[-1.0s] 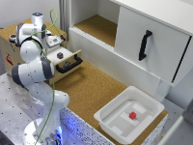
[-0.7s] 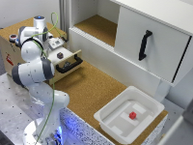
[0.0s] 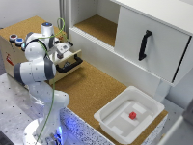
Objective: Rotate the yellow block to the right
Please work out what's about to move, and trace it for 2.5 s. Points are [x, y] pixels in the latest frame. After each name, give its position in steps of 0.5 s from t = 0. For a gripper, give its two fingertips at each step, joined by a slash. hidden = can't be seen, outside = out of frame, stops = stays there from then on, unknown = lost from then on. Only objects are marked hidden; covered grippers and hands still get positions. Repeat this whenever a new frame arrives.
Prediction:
gripper: [54, 56]/[46, 61] [52, 57]/[48, 60] [51, 58]/[48, 59] [51, 57]/[47, 58] [51, 57]/[47, 56] [52, 58]/[48, 57]

